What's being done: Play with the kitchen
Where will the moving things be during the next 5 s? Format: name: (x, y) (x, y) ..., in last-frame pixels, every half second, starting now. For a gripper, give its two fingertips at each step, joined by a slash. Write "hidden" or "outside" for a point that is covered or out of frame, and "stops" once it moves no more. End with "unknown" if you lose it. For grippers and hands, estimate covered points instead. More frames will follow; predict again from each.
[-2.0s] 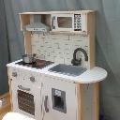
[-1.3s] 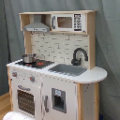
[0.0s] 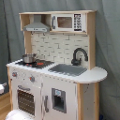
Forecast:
gripper: outside/(6, 82) outside/(4, 81) outside/(4, 80) outside/(5, 80) (1, 71)/(7, 80) (4, 72)/(9, 81) (7, 72)/(12, 81) (10, 71)/(15, 80) (12, 71)/(16, 81) (13, 70)/(16, 79) (13, 69)/(16, 79)

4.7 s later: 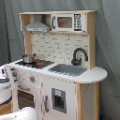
gripper: (13, 69)/(16, 79) (14, 71)/(16, 77) (15, 74)/(15, 74) (15, 74)/(15, 74) stops

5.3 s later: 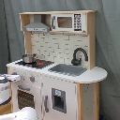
gripper: (16, 74)/(16, 74) (14, 74)/(17, 75) (12, 74)/(20, 75) (7, 74)/(14, 76) (3, 75)/(10, 77) (2, 75)/(9, 77) (3, 75)/(9, 76) (6, 76)/(12, 78) (10, 77)/(16, 79) (15, 77)/(22, 79) (21, 78)/(28, 80)

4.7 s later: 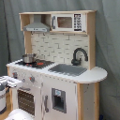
gripper: (17, 77)/(24, 79) (22, 78)/(29, 80) (24, 76)/(32, 77) (27, 77)/(35, 78) (29, 77)/(37, 79) (28, 78)/(36, 80) (28, 78)/(36, 79) (29, 78)/(35, 79) (33, 79)/(33, 79) stops

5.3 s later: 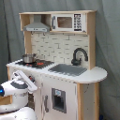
gripper: (33, 78)/(33, 78) (33, 78)/(33, 78) (33, 78)/(33, 78) (33, 78)/(33, 78) (33, 78)/(33, 78) (33, 78)/(33, 78) (33, 78)/(33, 78) (33, 78)/(33, 78) (33, 74)/(32, 83) (33, 74)/(33, 85) (32, 74)/(34, 85)

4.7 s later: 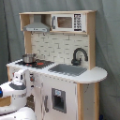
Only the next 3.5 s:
gripper: (33, 74)/(33, 85) (32, 74)/(34, 85) (32, 74)/(35, 85) (31, 75)/(35, 84) (30, 75)/(36, 84) (29, 75)/(35, 83) (23, 73)/(30, 81) (21, 72)/(28, 80)

